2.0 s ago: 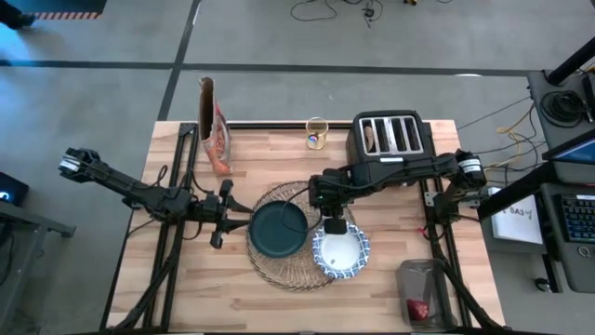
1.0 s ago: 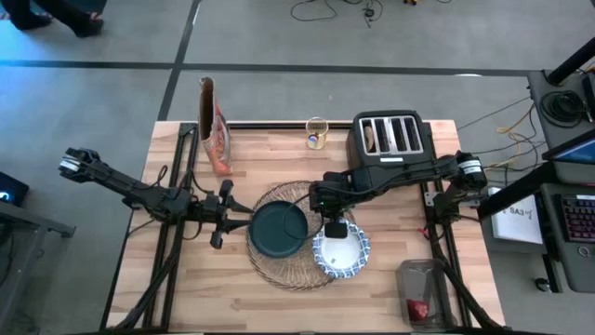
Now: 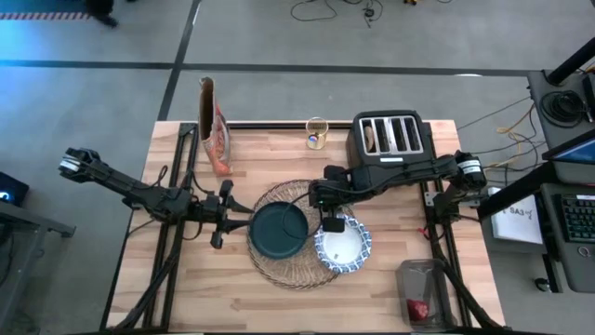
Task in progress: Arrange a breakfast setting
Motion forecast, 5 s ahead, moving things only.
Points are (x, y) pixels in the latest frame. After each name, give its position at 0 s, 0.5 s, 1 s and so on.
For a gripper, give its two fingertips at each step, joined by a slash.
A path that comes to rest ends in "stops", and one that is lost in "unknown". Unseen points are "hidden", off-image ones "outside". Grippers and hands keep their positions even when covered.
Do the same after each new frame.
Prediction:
robot's left gripper: (255, 213)/(253, 221) (255, 213)/(254, 221) (255, 212)/(254, 220) (252, 188)/(254, 195) (238, 170)/(243, 175) (230, 179)/(235, 183) (219, 179)/(225, 182) (220, 179)/(226, 182) (222, 174)/(229, 176) (217, 172)/(229, 174) (211, 157)/(229, 160)
robot's right gripper: (321, 204)/(321, 203) (320, 202)/(320, 196) (336, 184)/(335, 178) (345, 182)/(346, 176) (360, 175)/(361, 168) (362, 182)/(363, 176) stops

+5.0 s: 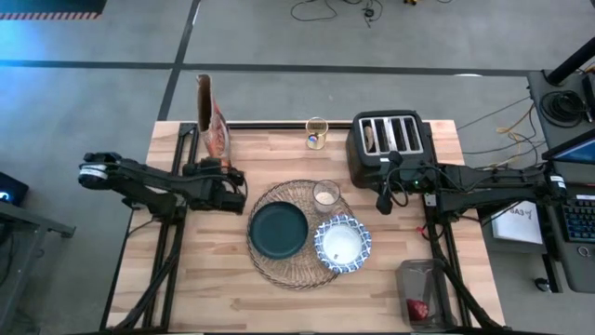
orange cereal bag: (213, 128) (215, 129) (219, 129) (220, 127) (223, 125) (242, 143) (250, 164) (256, 192) (262, 220) (265, 238) (270, 249)
robot's left gripper: (211, 157)/(229, 160) (214, 152)/(230, 152) (215, 152)/(225, 152) (220, 153)/(220, 153) (219, 153)/(219, 153) (225, 159)/(225, 159) (228, 174)/(228, 174) (237, 202)/(237, 202) (241, 224)/(241, 224) (246, 242)/(246, 242) (257, 249)/(257, 249)

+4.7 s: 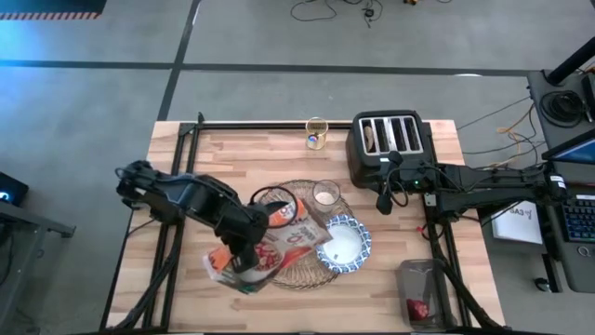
orange cereal bag: (266, 244) (273, 252) (279, 253) (287, 254) (297, 258) (303, 261) (305, 260) (310, 263) (315, 259) stops
robot's left gripper: (250, 246)/(250, 246) (259, 251)/(259, 251) (264, 248)/(264, 248) (276, 245)/(276, 245) (286, 245)/(286, 245) (297, 249)/(297, 249) (297, 246)/(297, 246) (303, 245)/(303, 245) (306, 244)/(306, 244) stops

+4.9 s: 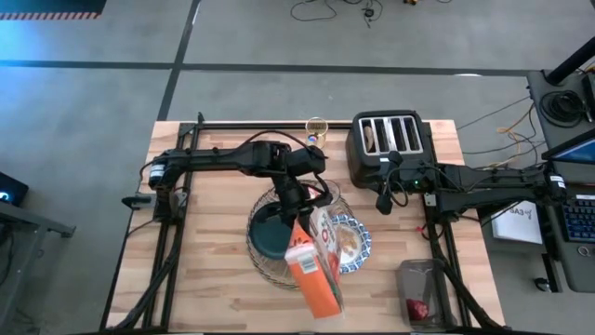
orange cereal bag: (314, 258) (315, 257) (316, 256) (316, 256) (304, 261) (289, 258) (284, 253) (279, 247) (254, 223) (236, 185) (222, 153)
robot's left gripper: (307, 241)/(307, 241) (306, 241)/(306, 241) (310, 237)/(310, 237) (309, 237)/(309, 237) (296, 248)/(296, 248) (281, 252)/(281, 252) (272, 251)/(272, 251) (263, 249)/(263, 249) (234, 230)/(234, 230) (222, 187)/(222, 187) (211, 167)/(211, 167)

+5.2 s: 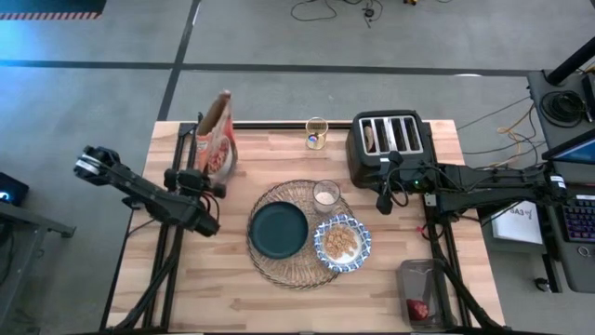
orange cereal bag: (216, 143) (209, 137) (203, 131) stops
robot's left gripper: (208, 164)/(208, 164) (204, 160)/(204, 160) (201, 158)/(201, 158) (194, 162)/(197, 162) (197, 170)/(207, 170) (200, 179)/(214, 181) (215, 193)/(229, 197) (246, 202)/(258, 212) (252, 193)/(262, 205) (248, 181)/(259, 193) (240, 177)/(251, 190)

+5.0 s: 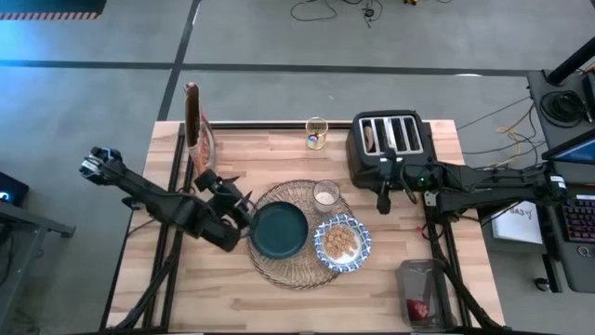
slice of toast: (369, 140) (369, 140) (369, 140) (369, 140) (369, 140) (369, 140) hidden hidden hidden hidden (371, 126)
robot's right gripper: (358, 182)/(359, 175) (357, 184)/(358, 178) (356, 181)/(357, 176) (361, 171)/(363, 166) (365, 153)/(372, 149) (368, 141)/(376, 138) (363, 137)/(371, 134) (361, 138)/(368, 136) (366, 135)/(369, 134) (370, 130)/(372, 129) (370, 122)/(372, 122)

